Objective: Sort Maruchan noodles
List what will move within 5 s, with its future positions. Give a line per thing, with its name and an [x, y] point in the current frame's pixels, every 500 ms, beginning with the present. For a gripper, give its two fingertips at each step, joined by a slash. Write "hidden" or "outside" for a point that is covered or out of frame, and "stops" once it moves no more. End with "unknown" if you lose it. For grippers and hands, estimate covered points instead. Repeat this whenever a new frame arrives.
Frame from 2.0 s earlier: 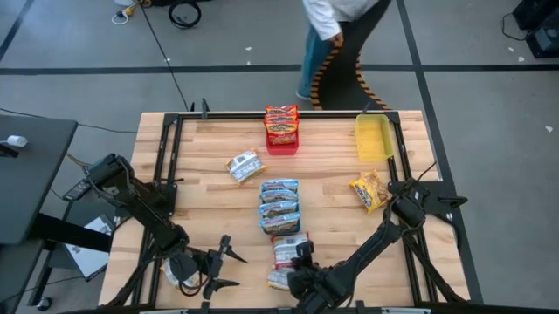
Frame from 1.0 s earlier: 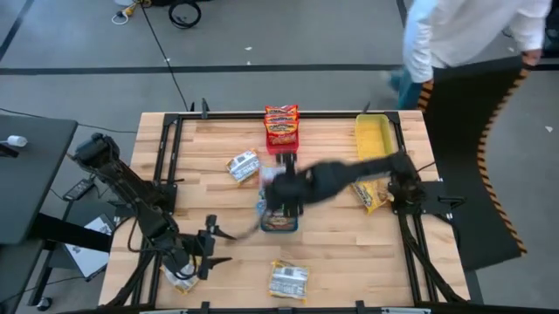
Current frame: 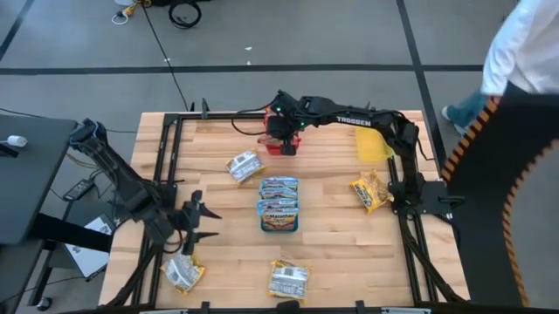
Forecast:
yellow noodle packet: [370, 191] [370, 191] [370, 191] [370, 191] [370, 191] [366, 194] [354, 202] [339, 211] [339, 215] [337, 216] [340, 192]
robot's left gripper: [222, 219]/[220, 234] [226, 193]/[226, 208] [230, 175]/[232, 188] [235, 172]/[238, 185] [244, 185]/[245, 199] [246, 192]/[246, 206] stops
robot's right gripper: [274, 138]/[274, 138] [277, 129]/[277, 129] [282, 138]/[282, 137] [294, 153]/[293, 146] [360, 208]/[360, 201] [376, 211]/[374, 204] [335, 204]/[332, 198] [336, 199]/[335, 189] [337, 206]/[336, 196] [334, 207]/[332, 202] [334, 190]/[334, 190]

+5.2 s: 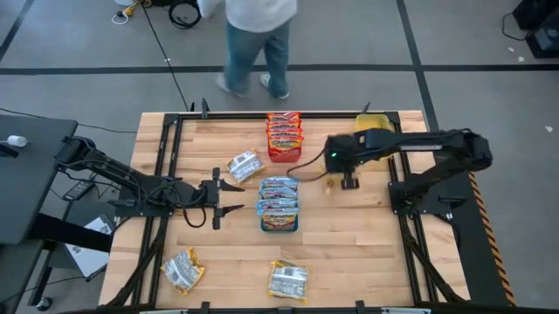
yellow noodle packet: [343, 177] [357, 152] [371, 127] [369, 120] [367, 122] [367, 123] [366, 124] [366, 123] [365, 122] stops
robot's left gripper: [245, 191]/[246, 205] [245, 191]/[246, 205] [244, 194]/[244, 208] [242, 197]/[242, 211] [239, 194]/[239, 208] [235, 194]/[235, 206] [236, 193]/[236, 205] [232, 206]/[229, 219] [232, 202]/[231, 215] [234, 183]/[235, 196] [231, 169]/[236, 183]
robot's right gripper: [337, 167]/[337, 167] [381, 117]/[381, 117] [374, 120]/[374, 120] [369, 114]/[370, 113] [371, 121]/[371, 118] [366, 122]/[375, 117] [366, 142]/[374, 140] [367, 134]/[369, 134] [362, 126]/[363, 126] [366, 141]/[371, 139] [355, 127]/[361, 124]

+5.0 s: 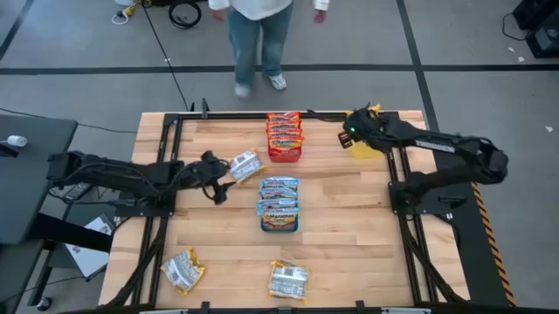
yellow noodle packet: [245, 166] [245, 166] [247, 162] [252, 168] [260, 164] [268, 160] [272, 160] [274, 162] [279, 164] [340, 151] [361, 136]
robot's left gripper: [231, 169]/[236, 183] [242, 168]/[247, 183] [242, 169]/[247, 178] [246, 167]/[246, 167] [249, 153]/[249, 153] [259, 159]/[259, 159] [272, 157]/[272, 157] [277, 163]/[278, 163] [275, 157]/[275, 163] [240, 163]/[239, 173] [244, 182]/[242, 192]
robot's right gripper: [355, 127]/[361, 124] [349, 128]/[355, 125] [331, 140]/[335, 134] [309, 178]/[310, 170] [287, 184]/[288, 172] [284, 196]/[282, 174] [283, 174]/[281, 153] [277, 173]/[277, 154] [280, 168]/[280, 160] [326, 145]/[328, 138] [367, 136]/[369, 130]

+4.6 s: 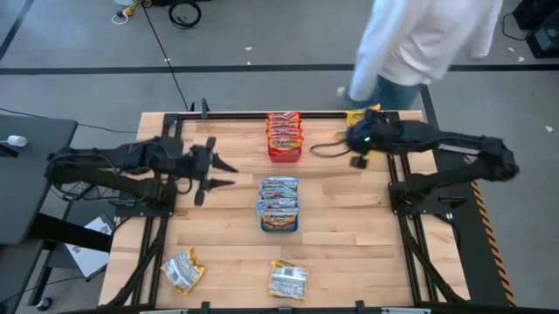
yellow noodle packet: [359, 147] [362, 133] [359, 128] [355, 124] [358, 125] [362, 125] [363, 126] [365, 127] [366, 128] [364, 127] [361, 125]
yellow plastic bin: [367, 135] [367, 135] [360, 135] [352, 134] [354, 134] [357, 134] [360, 135] [363, 135] [366, 135] [364, 135] [361, 134]
robot's left gripper: [238, 171]/[237, 181] [244, 180]/[242, 191] [243, 185]/[241, 196] [242, 189]/[240, 200] [242, 189]/[240, 200] [242, 189]/[240, 200] [245, 186]/[242, 197] [248, 189]/[246, 200] [248, 188]/[246, 199] [246, 195]/[244, 205] [246, 202]/[242, 212]
robot's right gripper: [347, 141]/[349, 133] [363, 137]/[366, 130] [347, 130]/[349, 125] [350, 124]/[355, 120] [356, 124]/[364, 118] [363, 122]/[372, 115] [352, 147]/[361, 142] [370, 129]/[378, 123] [366, 145]/[375, 141] [358, 129]/[367, 126] [359, 125]/[368, 122]

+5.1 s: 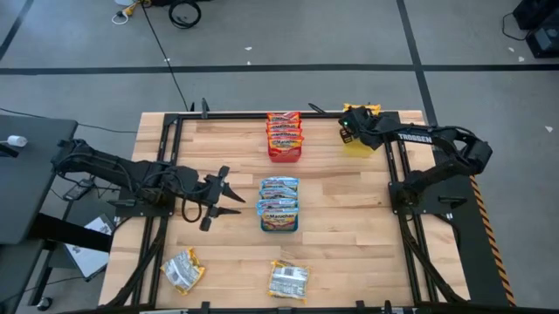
yellow noodle packet: [288, 281] [288, 281] [288, 281] [288, 281] [289, 281] [297, 270] [311, 253] [317, 248] [323, 242] [342, 207] [356, 164]
robot's left gripper: [246, 202]/[242, 213] [242, 215]/[237, 226] [245, 241]/[243, 252] [267, 267]/[267, 276] [290, 288]/[290, 297] [280, 297]/[280, 306] [276, 285]/[278, 294] [282, 264]/[284, 272] [282, 263]/[285, 271] [282, 266]/[284, 274] [283, 260]/[286, 269]
robot's right gripper: [359, 125]/[368, 121] [357, 133]/[366, 130] [341, 130]/[350, 124] [317, 224]/[317, 212] [312, 302]/[308, 290] [299, 278]/[298, 268] [310, 287]/[307, 275] [307, 273]/[308, 261] [319, 255]/[319, 254] [343, 220]/[343, 219] [371, 146]/[371, 146]

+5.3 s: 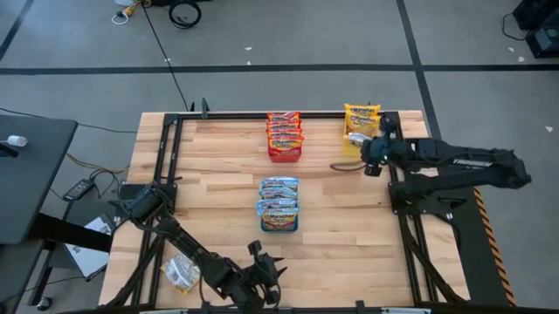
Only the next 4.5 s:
yellow noodle packet: [360, 140] [359, 140] [358, 140] [355, 141] [348, 144] [352, 135] [346, 133] stops
yellow plastic bin: [360, 134] [360, 134] [360, 134] [358, 134] [355, 134] [355, 134] [349, 133] stops
robot's left gripper: [283, 259]/[286, 267] [283, 261]/[286, 269] [285, 260]/[286, 269] [274, 271]/[274, 281] [294, 250]/[292, 257] [276, 224]/[276, 230] [276, 222]/[275, 228] [275, 221]/[275, 228] [270, 220]/[270, 226] [253, 216]/[252, 222]
robot's right gripper: [364, 142]/[364, 142] [358, 133]/[358, 133] [363, 136]/[363, 135] [353, 140]/[353, 140] [346, 144]/[346, 143] [353, 135]/[353, 135] [346, 130]/[346, 130] [353, 125]/[354, 124] [357, 127]/[361, 121] [346, 135]/[351, 130]

